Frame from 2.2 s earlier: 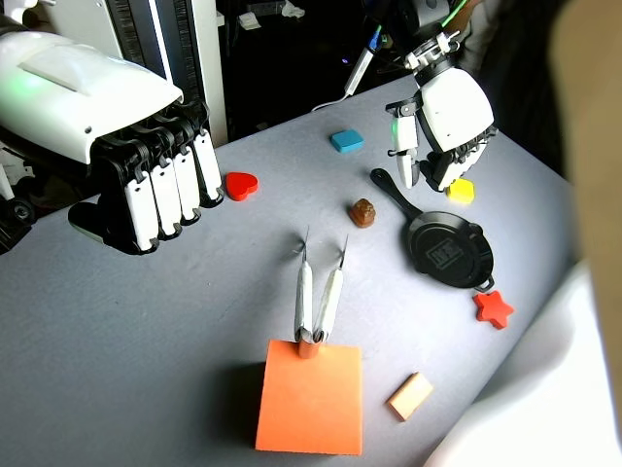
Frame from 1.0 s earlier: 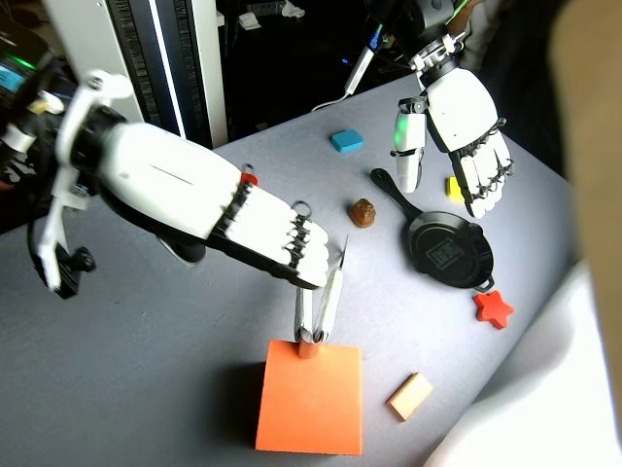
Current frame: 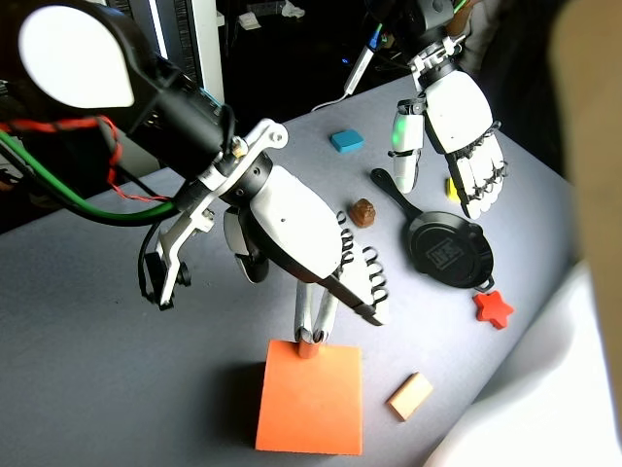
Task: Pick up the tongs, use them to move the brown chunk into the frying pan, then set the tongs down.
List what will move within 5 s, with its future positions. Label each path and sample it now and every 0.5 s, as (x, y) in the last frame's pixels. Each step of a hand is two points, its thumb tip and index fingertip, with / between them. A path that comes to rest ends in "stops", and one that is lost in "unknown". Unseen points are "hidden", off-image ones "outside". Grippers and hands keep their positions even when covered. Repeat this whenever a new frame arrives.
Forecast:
white-handled metal tongs: (318, 298) (318, 298) (318, 298) (320, 290) (323, 283) (325, 270) (325, 236) (329, 219) (332, 202) stops
orange box: (310, 397) (310, 397) (310, 397) (302, 400) (294, 403) (288, 405) stops
left robot hand: (257, 278)/(374, 289) (261, 297)/(367, 313) (275, 304)/(370, 318) (285, 303)/(360, 314) (295, 301)/(349, 309) (303, 294)/(341, 298) (303, 262)/(341, 266) (309, 237)/(342, 247) (315, 213)/(343, 228) stops
right robot hand: (404, 191)/(472, 216) (409, 192)/(482, 217) (431, 188)/(511, 209) (428, 186)/(507, 208) (425, 184)/(502, 206) (422, 183)/(498, 205) (420, 184)/(495, 206) (418, 184)/(493, 207) (417, 184)/(491, 207) (424, 184)/(499, 207) (438, 185)/(513, 206)

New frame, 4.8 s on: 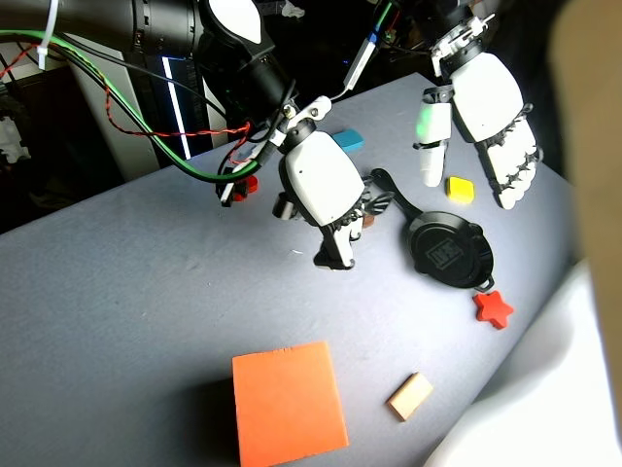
white-handled metal tongs: (331, 201) (329, 201) (326, 208) (325, 211) (325, 213) (325, 216) (319, 207) (310, 203) (365, 230) (389, 240) (394, 237)
brown chunk: (363, 213) (363, 213) (363, 213) (362, 213) (362, 212) (362, 212) (356, 205) (346, 202) (414, 233) (432, 240) (436, 233)
left robot hand: (313, 209)/(342, 227) (315, 209)/(340, 225) (308, 214)/(335, 231) (310, 215)/(335, 232) (311, 217)/(334, 234) (313, 218)/(333, 235) (304, 209)/(317, 224) (292, 203)/(304, 218) (343, 232)/(361, 248) (370, 242)/(387, 259) (377, 243)/(395, 260)
right robot hand: (431, 185)/(506, 207) (449, 186)/(524, 203) (449, 185)/(524, 201) (447, 185)/(522, 202) (444, 185)/(521, 203) (442, 186)/(519, 204) (440, 186)/(516, 205) (439, 186)/(515, 205) (437, 187)/(514, 207) (444, 188)/(521, 207) (448, 189)/(525, 208)

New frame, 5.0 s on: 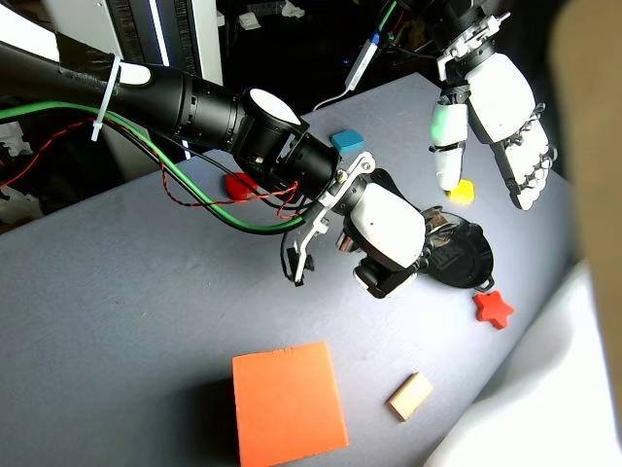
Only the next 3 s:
white-handled metal tongs: (394, 237) (396, 238) (363, 214) (317, 224) (304, 250) (309, 256) (314, 266)
left robot hand: (377, 243)/(395, 260) (379, 243)/(402, 261) (346, 220)/(372, 238) (301, 228)/(327, 245) (290, 248)/(317, 271) (285, 247)/(342, 271) (274, 233)/(336, 258)
right robot hand: (448, 189)/(525, 208) (445, 190)/(522, 209) (441, 190)/(518, 211) (409, 193)/(480, 222) (378, 197)/(444, 231) (367, 195)/(435, 231) (366, 194)/(433, 229)

